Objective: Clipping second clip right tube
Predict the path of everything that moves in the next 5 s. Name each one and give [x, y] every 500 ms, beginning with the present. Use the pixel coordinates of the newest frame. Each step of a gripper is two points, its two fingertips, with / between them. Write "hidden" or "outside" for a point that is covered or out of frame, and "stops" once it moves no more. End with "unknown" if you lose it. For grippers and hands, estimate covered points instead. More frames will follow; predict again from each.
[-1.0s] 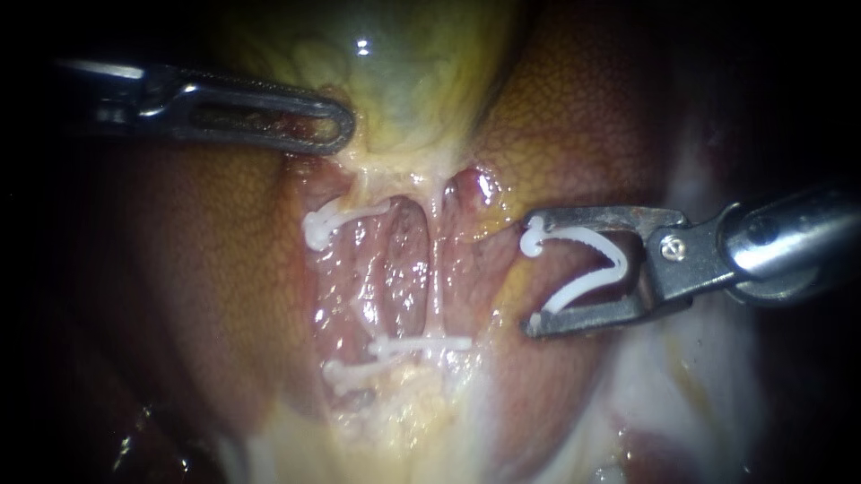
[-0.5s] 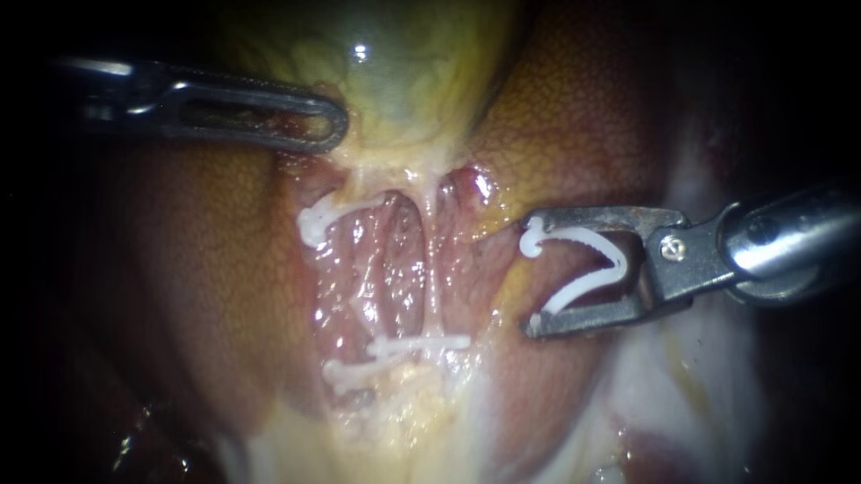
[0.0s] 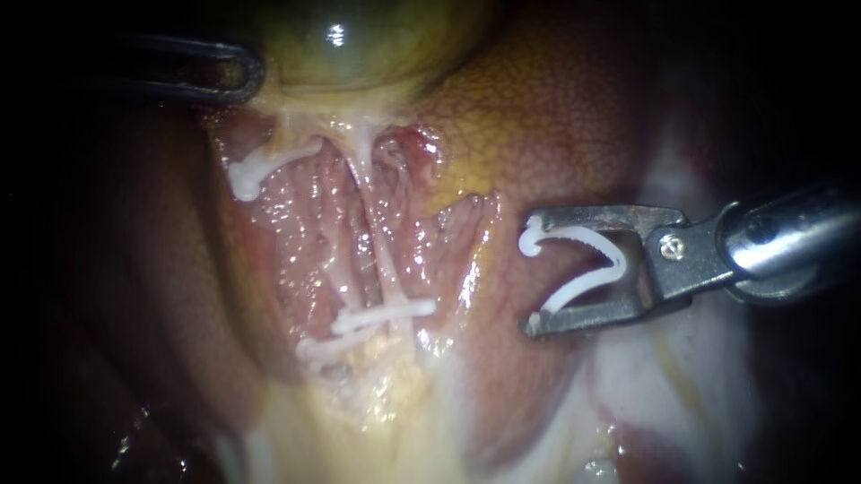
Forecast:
white surgical clip: [572, 266] [534, 264] [497, 261] [459, 261] [418, 270] [378, 278] [364, 299] [363, 307] stops
green gallbladder: [347, 43] [348, 46] [349, 49] [350, 51] [351, 52] [352, 54] stops
left gripper: [264, 71]/[258, 82] [265, 75]/[259, 86] [266, 79]/[260, 90] [267, 83]/[261, 93] [267, 85]/[262, 96] [268, 88]/[263, 99] stops
right gripper: [523, 221]/[523, 327] [488, 223]/[483, 320] [452, 226]/[444, 313] [415, 231]/[404, 310] [373, 243]/[369, 319] [330, 256]/[333, 328] [307, 281]/[324, 358] [301, 294]/[317, 360] [302, 298]/[310, 346] [304, 304]/[310, 341] [305, 308]/[309, 337]

